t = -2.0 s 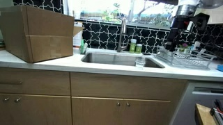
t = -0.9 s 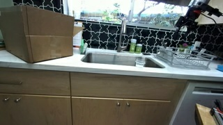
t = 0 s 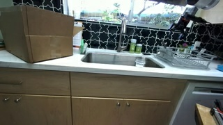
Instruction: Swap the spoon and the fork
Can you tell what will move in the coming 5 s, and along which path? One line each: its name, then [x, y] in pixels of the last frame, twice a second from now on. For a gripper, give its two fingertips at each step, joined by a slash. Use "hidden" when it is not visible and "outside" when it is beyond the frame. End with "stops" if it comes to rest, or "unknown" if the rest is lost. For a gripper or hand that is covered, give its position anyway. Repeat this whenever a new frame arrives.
metal spoon: [165, 49] [165, 49] [165, 49] [166, 46] [167, 44] [170, 40] [172, 35] [168, 36] [163, 40] [163, 43] [162, 46]
gripper: [179, 39]/[169, 37] [175, 43]/[165, 41] [171, 46]/[164, 45] [166, 46]/[165, 46] [167, 43]/[166, 43] [170, 36]/[169, 35] [174, 30]/[173, 29] [169, 30]/[168, 29] [166, 34]/[165, 34] [166, 38]/[165, 38] [168, 41]/[162, 38]

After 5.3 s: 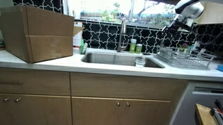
metal fork: [163, 48] [163, 48] [163, 48] [163, 48] [163, 48] [163, 46] [165, 42] [167, 40] [170, 39] [172, 39] [167, 44]
gripper: [170, 41]/[162, 38] [170, 43]/[162, 39] [166, 44]/[160, 42] [163, 45]/[159, 44] [161, 45]/[160, 45] [163, 44]/[162, 44] [165, 38]/[165, 37] [168, 30]/[168, 30] [171, 34]/[170, 34] [171, 39]/[170, 39] [171, 44]/[168, 42]

